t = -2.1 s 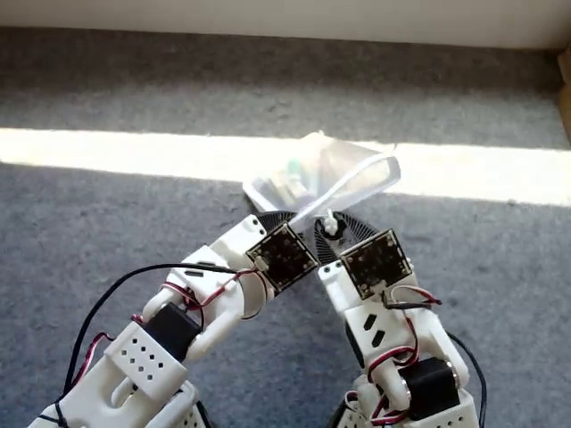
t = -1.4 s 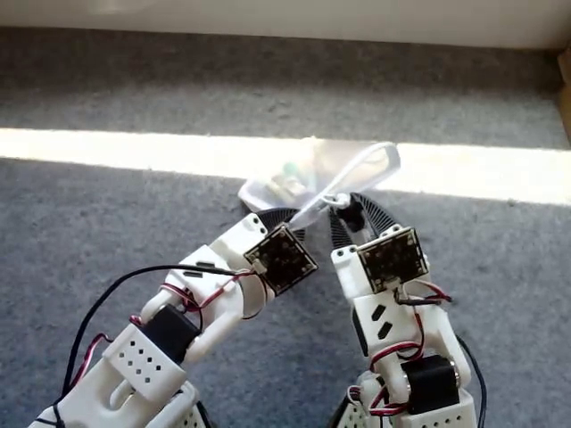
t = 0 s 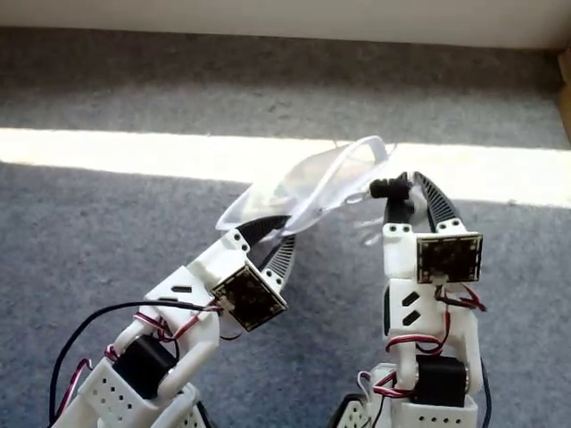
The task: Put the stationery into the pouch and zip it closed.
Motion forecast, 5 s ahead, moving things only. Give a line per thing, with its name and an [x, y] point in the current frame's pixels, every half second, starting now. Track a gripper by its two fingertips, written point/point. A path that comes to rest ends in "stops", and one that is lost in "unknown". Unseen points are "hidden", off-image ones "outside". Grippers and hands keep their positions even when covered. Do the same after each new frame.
translucent white zipper pouch: [306, 185] [302, 184] [297, 182] stops
left gripper: [293, 216]/[297, 221] [286, 214]/[291, 219] [279, 212]/[285, 218] [274, 210]/[280, 216] [273, 210]/[279, 216] [273, 210]/[279, 216] [273, 210]/[279, 216] [272, 208]/[281, 216] [270, 204]/[287, 218] stops
right gripper: [403, 174]/[416, 173] [375, 193]/[404, 186] [346, 213]/[393, 198] [318, 231]/[377, 207] [300, 235]/[358, 205] [298, 224]/[344, 202] [296, 222]/[321, 211] [295, 220]/[308, 217] [295, 220]/[308, 216] [295, 220]/[308, 216] [313, 214]/[325, 210]

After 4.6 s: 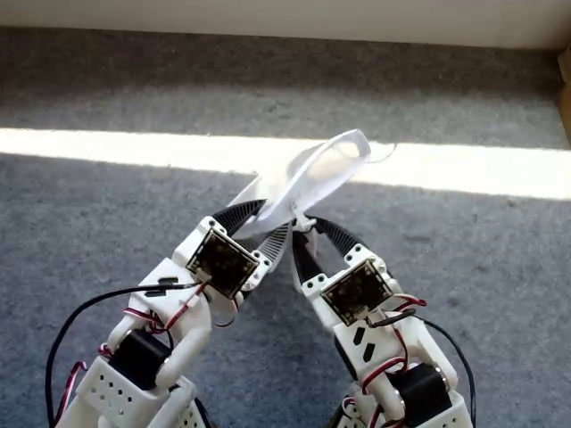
left gripper: [267, 200]/[294, 219] [269, 203]/[289, 218] [270, 207]/[284, 218] [272, 210]/[279, 217] stops
right gripper: [295, 220]/[308, 216] [318, 212]/[329, 209] [340, 204]/[350, 202] [362, 196]/[371, 194] [306, 256]/[351, 224] [281, 254]/[337, 212] [277, 249]/[312, 214] [288, 239]/[308, 215] [308, 223]/[319, 212] [323, 205]/[334, 199] [343, 188]/[355, 184]

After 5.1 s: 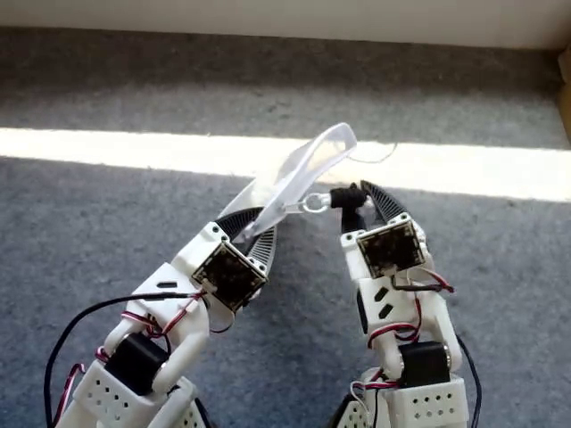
translucent white zipper pouch: [287, 182] [285, 178] [285, 178] [285, 178] [285, 178] [285, 179] [287, 181] [287, 177] [287, 173] [287, 169] [291, 170]
left gripper: [269, 207]/[276, 213] [263, 204]/[271, 210] [262, 203]/[270, 210] [262, 203]/[270, 210] [262, 203]/[270, 210] [265, 204]/[273, 211] [269, 206]/[277, 213] [270, 204]/[277, 210] [269, 201]/[275, 207] [268, 198]/[274, 204] [252, 198]/[272, 208]
right gripper: [352, 185]/[362, 181] [358, 191]/[373, 185] [294, 241]/[350, 206] [286, 238]/[347, 202] [280, 234]/[335, 200] [291, 223]/[330, 199] [314, 207]/[335, 197] [321, 188]/[339, 180] [324, 167]/[342, 160] [328, 147]/[345, 139] [329, 147]/[347, 139]

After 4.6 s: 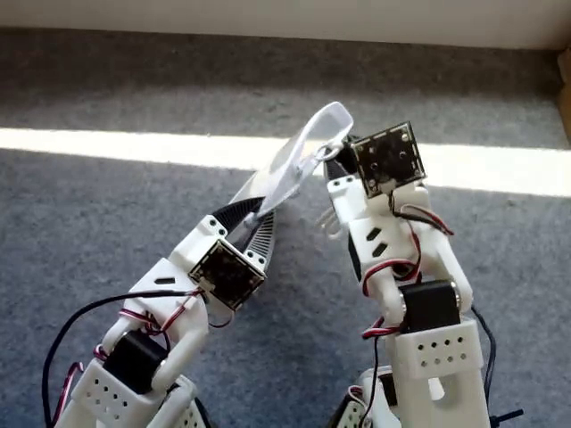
translucent white zipper pouch: [287, 168] [292, 171] [297, 174] [303, 187] [307, 231] [305, 237] [323, 242] [341, 248] [370, 261] [360, 261] [348, 244]
left gripper: [268, 197]/[274, 203] [249, 199]/[271, 210] [229, 200]/[269, 216] [220, 205]/[272, 226] [239, 211]/[289, 237] [224, 189]/[271, 202] [278, 190]/[312, 203] [332, 191]/[354, 205] [385, 212]/[405, 236] [359, 224]/[386, 266] [333, 186]/[367, 222]
right gripper: [328, 143]/[345, 135] [329, 149]/[348, 140] [330, 155]/[350, 145] [328, 168]/[349, 156] [315, 202]/[335, 186] [317, 218]/[336, 201] [341, 248]/[361, 231] [366, 277]/[386, 260] [389, 295]/[410, 285] [391, 293]/[413, 284] [392, 289]/[412, 280]

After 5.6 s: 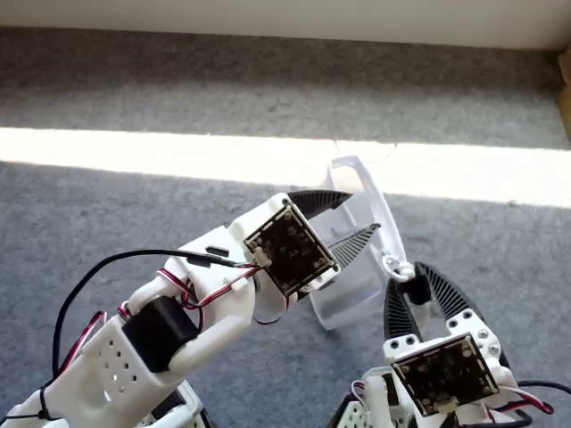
translucent white zipper pouch: [355, 246] [326, 239] [326, 239] [339, 238] [357, 243] [362, 243] [359, 237] [357, 234] [358, 231] stops
left gripper: [352, 194]/[380, 225] [293, 181]/[324, 206] [219, 174]/[260, 186] [286, 153]/[319, 166] [335, 165]/[365, 184] [323, 201]/[357, 233] [297, 236]/[337, 281] [301, 260]/[342, 311] [314, 253]/[352, 297] [326, 246]/[363, 286] [338, 249]/[363, 274]
right gripper: [393, 271]/[416, 262] [383, 238]/[406, 228] [383, 238]/[406, 228] [385, 241]/[408, 233] [388, 253]/[411, 245] [386, 259]/[409, 251] [382, 257]/[404, 250] stops

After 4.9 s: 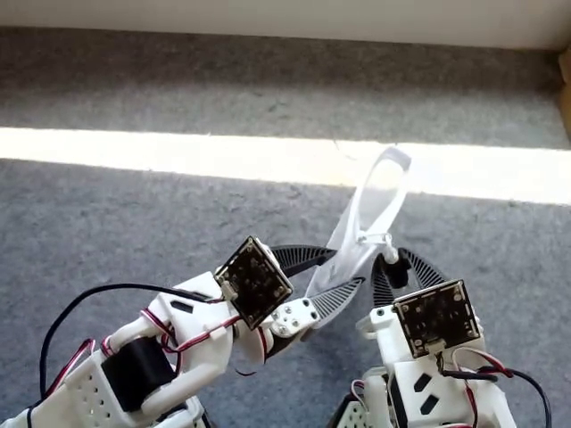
translucent white zipper pouch: [359, 230] [361, 227] [362, 226] [367, 231] [369, 231] [356, 233] [388, 261] [369, 257] [345, 244] [347, 240] [352, 234]
left gripper: [337, 251]/[365, 278] [339, 240]/[357, 257] [338, 235]/[349, 245] [335, 249]/[339, 260] [335, 249]/[337, 261] [316, 244]/[319, 256] [259, 220]/[261, 225] [259, 226]/[285, 247] [274, 246]/[322, 290] [298, 263]/[342, 309] [308, 254]/[347, 290]
right gripper: [379, 254]/[401, 248] [379, 254]/[401, 248] [380, 251]/[401, 244] [396, 243]/[420, 239] [412, 235]/[437, 232] [440, 219]/[467, 217] [481, 222]/[511, 223] [426, 225]/[451, 222] [365, 226]/[386, 218] stops

